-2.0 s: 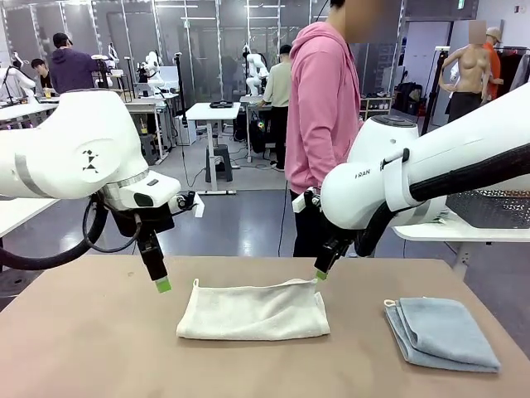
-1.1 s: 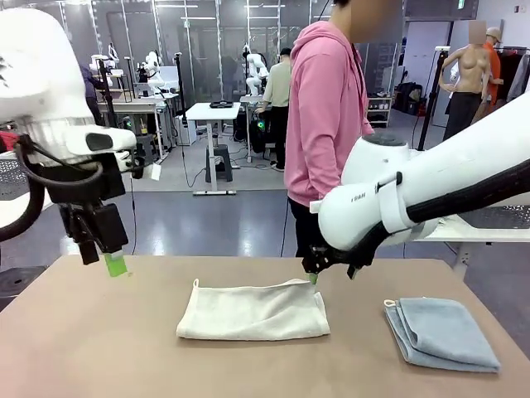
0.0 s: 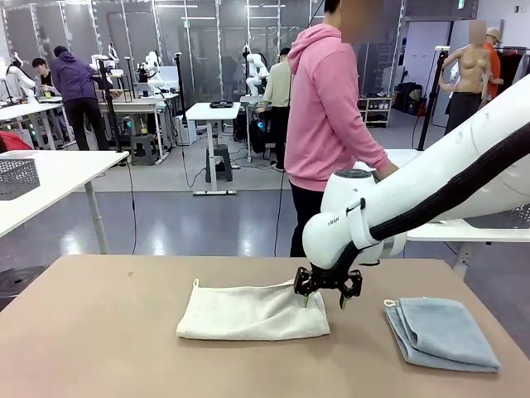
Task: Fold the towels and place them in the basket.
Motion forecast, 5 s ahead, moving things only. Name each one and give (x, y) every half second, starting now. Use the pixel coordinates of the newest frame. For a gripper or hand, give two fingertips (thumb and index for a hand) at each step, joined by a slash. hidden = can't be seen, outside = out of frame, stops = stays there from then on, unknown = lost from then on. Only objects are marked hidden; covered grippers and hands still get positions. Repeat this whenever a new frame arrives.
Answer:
white towel: (254, 313) (254, 313) (256, 313) (257, 313) (277, 315) (295, 314) (290, 318) (281, 323) stops
dark gray perforated basket: (490, 201) (490, 201) (490, 201) (490, 201) (490, 201) (490, 201) (490, 201) (490, 201) (489, 200) (481, 194) (474, 189)
hand on the left: (401, 175)/(402, 182) (394, 178)/(394, 187) (391, 180)/(393, 188) (415, 158)/(421, 164) outside outside outside (359, 220)/(348, 224) (358, 229)/(344, 232) (382, 231)/(373, 237) (405, 233)/(402, 242)
robot's right gripper: (339, 307)/(306, 304) (331, 322)/(304, 319) (321, 318)/(308, 317) (313, 318)/(313, 318) (329, 314)/(329, 314) (346, 276)/(346, 276) (293, 290)/(293, 290) (270, 297)/(269, 297) (272, 292)/(255, 297) (281, 287)/(247, 295) (280, 288)/(243, 296)

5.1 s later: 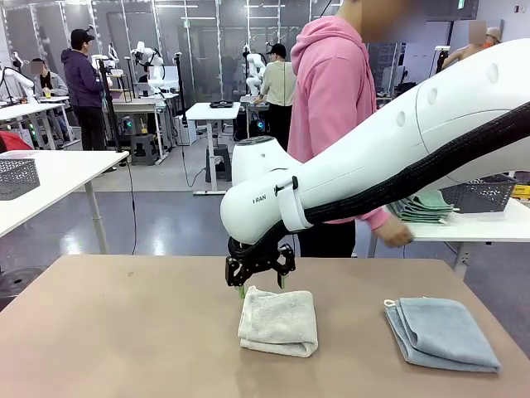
stack of green towels: (421, 205) (417, 204) (407, 202) hidden hidden (439, 136) (422, 141) hidden hidden hidden hidden
dark gray perforated basket: (472, 188) (441, 178) (420, 171) (416, 169) stops
hand on the left: (410, 233)/(408, 243) (427, 208)/(425, 218) (411, 202)/(409, 212) outside (424, 156)/(426, 165) (447, 126)/(442, 140) (439, 129)/(432, 140) outside outside outside (326, 242)/(320, 248)
hand on the right: outside outside outside outside outside (393, 154)/(403, 156) (391, 153)/(401, 155) outside outside (395, 150)/(404, 150) (384, 148)/(391, 145)
robot's right gripper: (279, 287)/(243, 296) (279, 287)/(243, 296) (279, 272)/(241, 277) (321, 278)/(283, 269) (335, 316)/(302, 298) (329, 327)/(301, 306) (312, 329)/(286, 308) (301, 326)/(286, 313) (295, 323)/(294, 322) (295, 323)/(295, 323) (296, 318)/(296, 318)

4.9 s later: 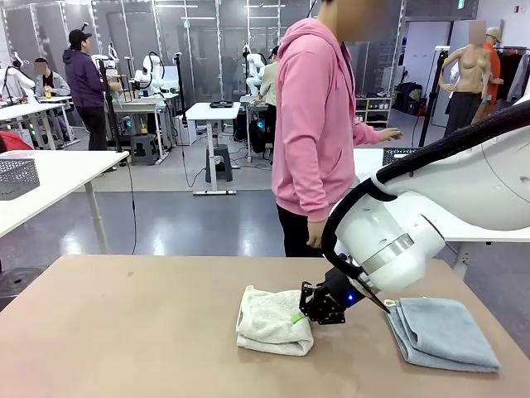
white towel: (274, 321) (314, 309) (379, 297) (411, 305) (439, 317) (441, 323) (445, 332) stops
hand on the left: (323, 241)/(317, 248) (331, 238)/(325, 245) (329, 227)/(323, 235) (329, 224)/(323, 231) (328, 221)/(321, 228) (281, 226)/(275, 232) (219, 234)/(214, 240) (215, 235)/(211, 241) (210, 235)/(207, 243) (217, 240)/(214, 247) (234, 245)/(229, 253)
hand on the right: (394, 138)/(402, 134) (363, 168)/(369, 167) outside outside outside (336, 208)/(334, 216) (307, 214)/(309, 221) (305, 221)/(307, 228) (303, 227)/(305, 235) (316, 243)/(317, 250) (357, 249)/(359, 259)
robot's right gripper: (295, 322)/(295, 322) (321, 291)/(321, 291) (379, 274)/(379, 274) (424, 281)/(424, 281) (460, 305)/(456, 305) (470, 309)/(450, 310) (483, 294)/(445, 296) (482, 289)/(442, 292) (482, 289)/(442, 293) (482, 288)/(443, 291) (520, 228)/(478, 235)

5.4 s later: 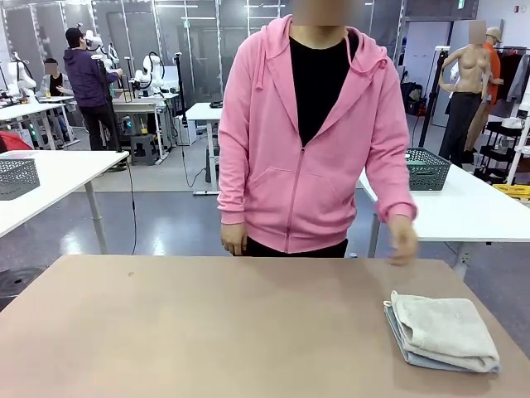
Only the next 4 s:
white towel: (445, 332) (442, 330) (406, 308) (388, 201) (406, 140) (417, 148) (416, 160) stops
light blue towel: (441, 334) (441, 334) (405, 316) (388, 208) (406, 147) hidden hidden hidden hidden
hand on the left: (245, 249)/(239, 256) (242, 240)/(238, 249) (226, 231)/(222, 238) (226, 242)/(222, 248) (257, 240)/(252, 246) (318, 218)/(312, 224) (352, 211)/(342, 217) (358, 207)/(347, 214) (343, 214)/(333, 221)
hand on the right: (393, 251)/(396, 264) (451, 310)/(474, 319) (393, 286)/(409, 285) (372, 182)/(384, 183) (382, 136)/(394, 130) (396, 147)/(406, 143) (394, 147)/(402, 144) (371, 146)/(379, 142) outside

